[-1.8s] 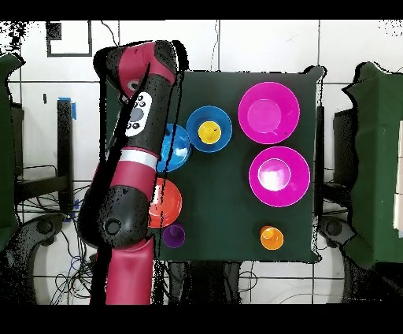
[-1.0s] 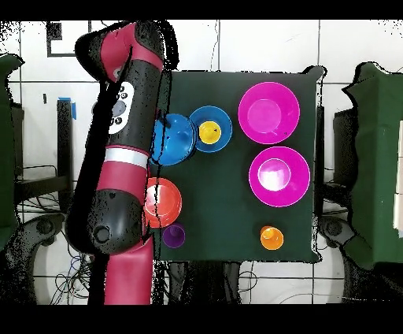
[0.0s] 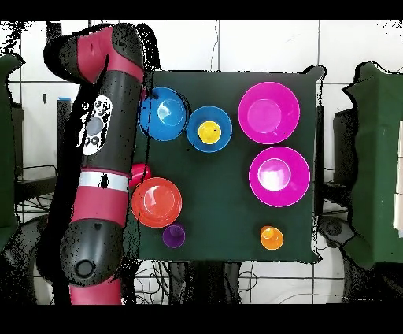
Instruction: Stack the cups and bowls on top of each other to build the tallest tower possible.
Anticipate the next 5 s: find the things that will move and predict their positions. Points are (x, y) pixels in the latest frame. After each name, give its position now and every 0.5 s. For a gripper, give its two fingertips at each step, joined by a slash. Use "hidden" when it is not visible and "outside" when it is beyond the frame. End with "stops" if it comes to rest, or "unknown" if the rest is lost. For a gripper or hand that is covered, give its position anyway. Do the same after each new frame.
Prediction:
blue bowl: (161, 113) (169, 110) (188, 109) (202, 111) (205, 117) (202, 117) (206, 122) (210, 132) (212, 137) (211, 138) (207, 139)
gripper: (155, 94)/(155, 94) (156, 91)/(156, 91) (177, 92)/(177, 92) (190, 98)/(190, 98) (193, 102)/(193, 102) (188, 102)/(188, 102) (191, 108)/(191, 108) (197, 120)/(197, 120) (202, 125)/(202, 125) (201, 124)/(201, 124) (196, 126)/(196, 126)

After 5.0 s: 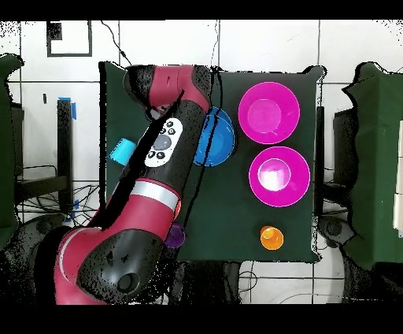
blue bowl: (207, 139) (208, 137) (211, 133) stops
gripper: (196, 126)/(196, 126) (195, 125)/(195, 125) (196, 119)/(196, 119) (196, 118)/(196, 118) (195, 118)/(195, 118) (191, 117)/(195, 120) (189, 115)/(197, 122) (190, 115)/(198, 122) (194, 108)/(203, 115) (171, 109)/(180, 116) (134, 117)/(142, 126)

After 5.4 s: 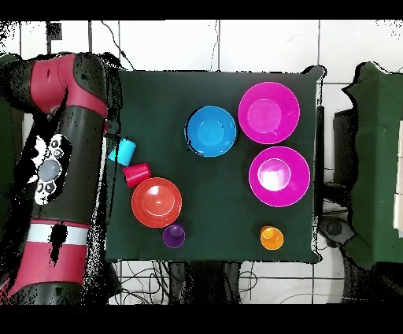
gripper: (114, 126)/(120, 136) (107, 132)/(113, 142) (108, 129)/(115, 139) (108, 125)/(115, 136) (114, 131)/(119, 142) (116, 135)/(121, 146) (118, 141)/(122, 152) (117, 140)/(121, 151) (117, 141)/(121, 152) (122, 145)/(126, 156) (118, 155)/(122, 166)

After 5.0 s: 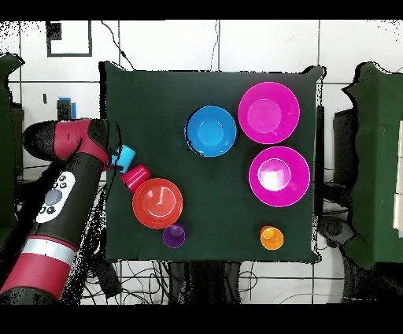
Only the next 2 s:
gripper: (118, 155)/(122, 166) (113, 158)/(116, 169) (112, 158)/(115, 168) (109, 160)/(113, 170) (108, 161)/(112, 171)

